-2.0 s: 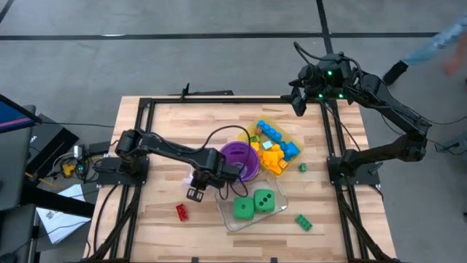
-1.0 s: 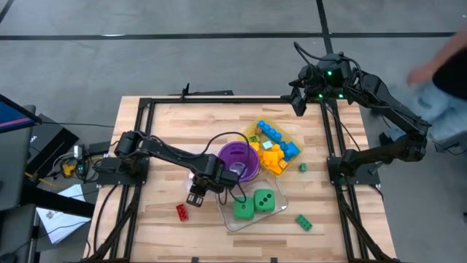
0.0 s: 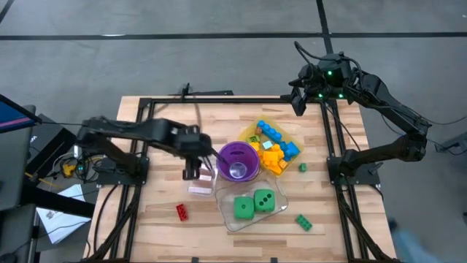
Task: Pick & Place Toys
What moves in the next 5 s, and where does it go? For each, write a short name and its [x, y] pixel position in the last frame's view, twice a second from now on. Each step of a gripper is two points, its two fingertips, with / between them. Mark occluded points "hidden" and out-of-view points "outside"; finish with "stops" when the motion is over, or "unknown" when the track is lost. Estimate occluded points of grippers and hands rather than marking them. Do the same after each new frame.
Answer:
red toy brick: [182, 212] [182, 212] [182, 212] [182, 212] [182, 212] [182, 212] [182, 212] [183, 215] [186, 222] [189, 226] [189, 226]
robot's left gripper: [202, 155]/[202, 164] [186, 146]/[193, 154] [162, 177]/[180, 182] [169, 213]/[187, 210] [171, 219]/[187, 217] [173, 220]/[188, 218] [174, 218]/[188, 217] [178, 219]/[184, 218] [180, 225]/[180, 225] [176, 219]/[181, 222] [191, 211]/[192, 224]
robot's right gripper: [281, 96]/[288, 84] [280, 96]/[288, 84] [283, 95]/[291, 84] [290, 93]/[298, 82] stops

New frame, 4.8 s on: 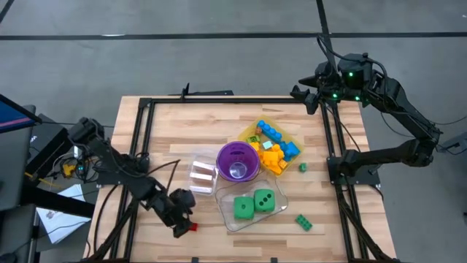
red toy brick: [189, 226] [189, 226] [189, 226] [189, 226] [188, 223] [188, 221] [194, 205] [211, 171] [224, 143] stops
robot's left gripper: [192, 216]/[194, 227] [192, 215]/[188, 229] [191, 217]/[186, 230] [189, 221]/[184, 235] [189, 225]/[188, 232] [187, 230]/[186, 237] [194, 205]/[194, 211] [220, 164]/[221, 167] [225, 146]/[225, 147] stops
robot's right gripper: [290, 93]/[298, 82] [290, 93]/[299, 82] [291, 91]/[300, 81] [291, 91]/[300, 81] [291, 91]/[300, 81] [291, 93]/[299, 83] [288, 102]/[295, 89] [282, 108]/[286, 91] [254, 124]/[252, 104] [237, 142]/[229, 124] [230, 153]/[221, 135]

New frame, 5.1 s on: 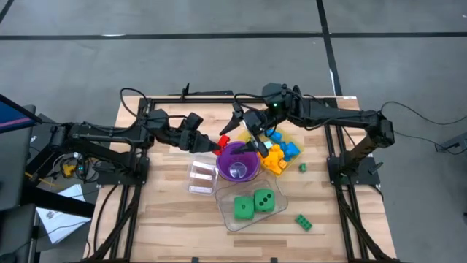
red toy brick: [221, 145] [221, 148] [221, 151] [221, 152] [233, 141] [262, 127] [270, 125] [261, 130] [258, 134] stops
robot's left gripper: [223, 147]/[221, 147] [223, 147]/[221, 147] [223, 148]/[221, 148] [224, 143]/[219, 142] [223, 139]/[216, 142] [222, 134]/[217, 139] [214, 173]/[209, 178] [204, 197]/[202, 202] [202, 202]/[201, 207] [203, 200]/[203, 205] [206, 196]/[206, 201]
robot's right gripper: [230, 152]/[221, 135] [228, 151]/[221, 138] [227, 148]/[224, 142] [227, 149]/[225, 144] [236, 141]/[234, 137] [265, 123]/[266, 119] [282, 128]/[284, 125] [262, 131]/[264, 128] [259, 132]/[261, 130] [257, 134]/[259, 131] [254, 135]/[259, 128]

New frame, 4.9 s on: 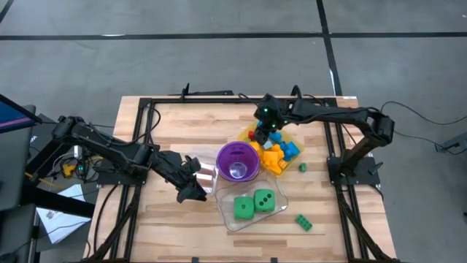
small green toy brick: [303, 167] [303, 167] [303, 167] [303, 167] hidden hidden hidden hidden [301, 127] [297, 124] [296, 123]
robot's left gripper: [206, 196]/[206, 201] [207, 194]/[207, 198] [211, 184]/[212, 189] [214, 175]/[215, 180] [215, 168]/[217, 173] stops
robot's right gripper: [254, 135]/[259, 128] [269, 133]/[276, 127] [309, 133]/[319, 130] [312, 159]/[322, 157] [306, 163]/[317, 160] [301, 167]/[311, 163] [300, 171]/[309, 167] [301, 171]/[308, 168] [306, 173]/[306, 173] [307, 168]/[307, 168] [302, 135]/[302, 135]

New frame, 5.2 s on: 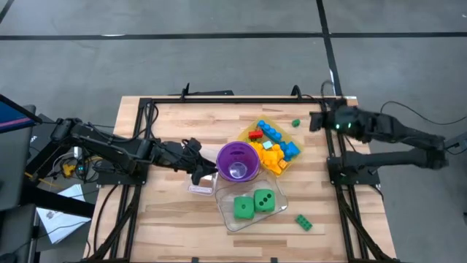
robot's right gripper: [309, 115]/[309, 115] [309, 81]/[313, 79] [302, 72]/[313, 70] [294, 99]/[306, 96] [291, 115]/[303, 112] [291, 122]/[303, 119] [290, 126]/[302, 123] [290, 125]/[300, 122] [291, 125]/[298, 123] [291, 126]/[296, 125] [291, 119]/[296, 117]

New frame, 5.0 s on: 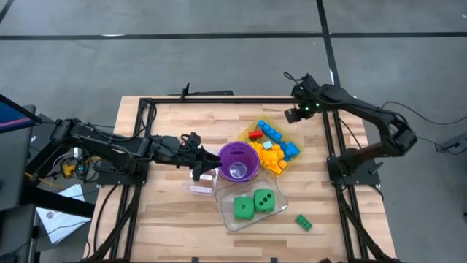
robot's left gripper: [221, 159]/[222, 164] [221, 157]/[223, 162] [221, 155]/[223, 160] [221, 155]/[223, 160] [221, 155]/[223, 160] [221, 155]/[223, 160] [222, 150]/[223, 156] [223, 153]/[223, 159] [225, 149]/[225, 155] [225, 142]/[225, 147] [225, 145]/[224, 150]
robot's right gripper: [291, 119]/[296, 117] [280, 132]/[284, 130] [269, 143]/[273, 140] [267, 143]/[271, 140] [266, 144]/[273, 140] [274, 143]/[280, 139] [291, 160]/[300, 156] [312, 194]/[321, 188] [312, 212]/[320, 205] [303, 223]/[312, 216] [302, 227]/[310, 219]

